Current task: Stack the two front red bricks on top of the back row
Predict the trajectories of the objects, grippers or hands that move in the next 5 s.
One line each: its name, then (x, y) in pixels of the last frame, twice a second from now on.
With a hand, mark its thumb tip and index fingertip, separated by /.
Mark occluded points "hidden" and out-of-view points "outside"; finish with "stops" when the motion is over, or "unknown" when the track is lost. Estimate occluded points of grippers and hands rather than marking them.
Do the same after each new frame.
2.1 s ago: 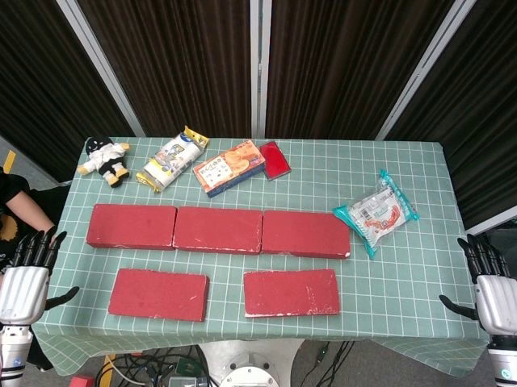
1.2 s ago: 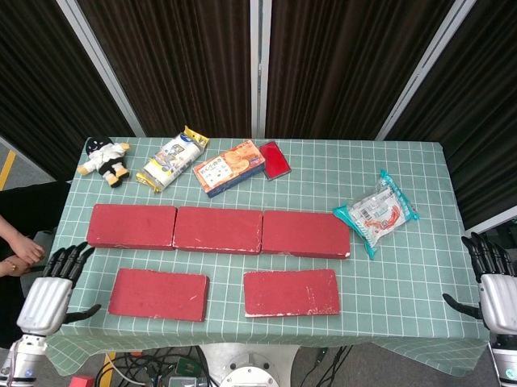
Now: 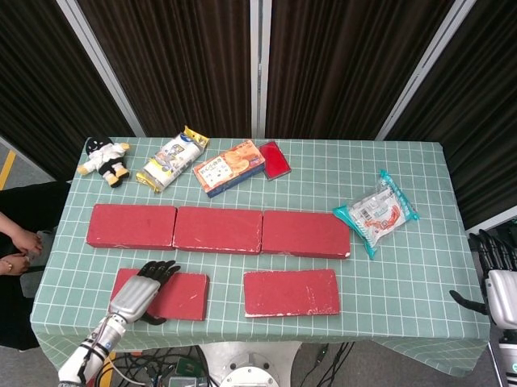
red brick: (158, 294) (158, 292) (158, 292) (157, 285) (157, 260) (158, 227) (166, 222) (171, 223) stops
left robot hand: (166, 320)/(179, 268) (166, 317)/(180, 266) (166, 317)/(180, 267) (164, 310)/(179, 260) (164, 285)/(178, 235) (165, 250)/(178, 202) (171, 244)/(186, 198) (175, 245)/(191, 199) stops
bystander's left hand: (40, 240)/(39, 252) (32, 241)/(32, 254) (19, 280)/(18, 290) (26, 307)/(21, 320) outside outside outside outside outside outside outside

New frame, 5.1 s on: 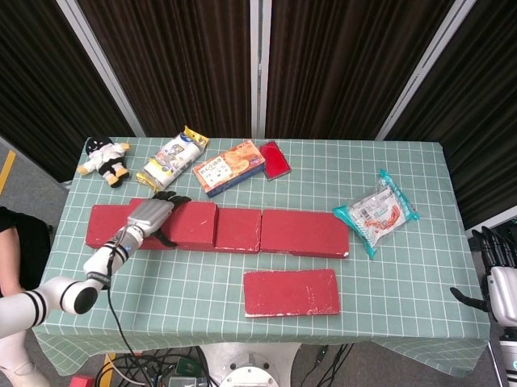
left robot hand: (176, 245)/(191, 199) (176, 245)/(191, 199) (175, 246)/(191, 198) (168, 245)/(181, 195) (136, 255)/(140, 201) (100, 279)/(95, 223) (87, 292)/(76, 237) (82, 298)/(72, 242) stops
right robot hand: (451, 289)/(473, 231) (451, 288)/(473, 231) (452, 288)/(473, 231) (447, 288)/(466, 231) (418, 292)/(422, 233) (366, 306)/(348, 250) (318, 328)/(287, 278) (313, 319)/(287, 268) (306, 319)/(281, 269) (305, 318)/(279, 268) (304, 315)/(282, 265)

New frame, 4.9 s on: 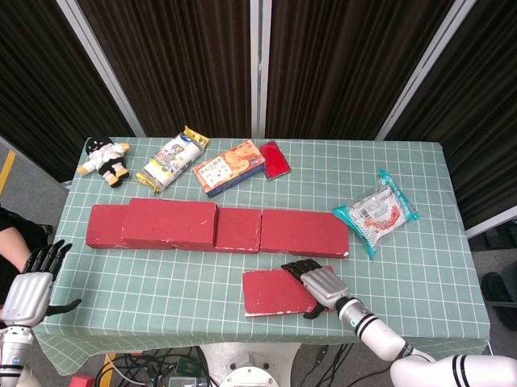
red brick with chipped edges: (290, 291) (290, 289) (289, 276) (286, 236) (277, 220) (267, 226) (265, 227) (263, 227) (262, 227) stops
right robot hand: (304, 315)/(282, 266) (304, 312)/(283, 262) (304, 301)/(283, 249) (300, 262)/(284, 208) (289, 244)/(275, 193) (280, 249)/(265, 198) (277, 248)/(262, 199) (275, 248)/(260, 199) (273, 248)/(258, 199) stops

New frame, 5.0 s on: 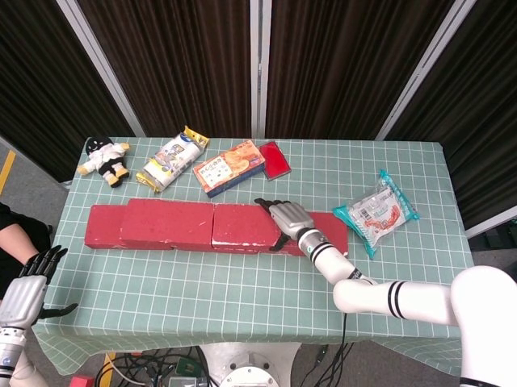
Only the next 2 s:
left robot hand: (77, 305)/(67, 249) (76, 306)/(66, 250) (76, 303)/(65, 247) (78, 296)/(66, 240) (80, 292)/(69, 237)
right robot hand: (270, 248)/(255, 201) (268, 249)/(253, 202) (282, 242)/(267, 190) (341, 251)/(333, 195) (400, 277)/(406, 221)

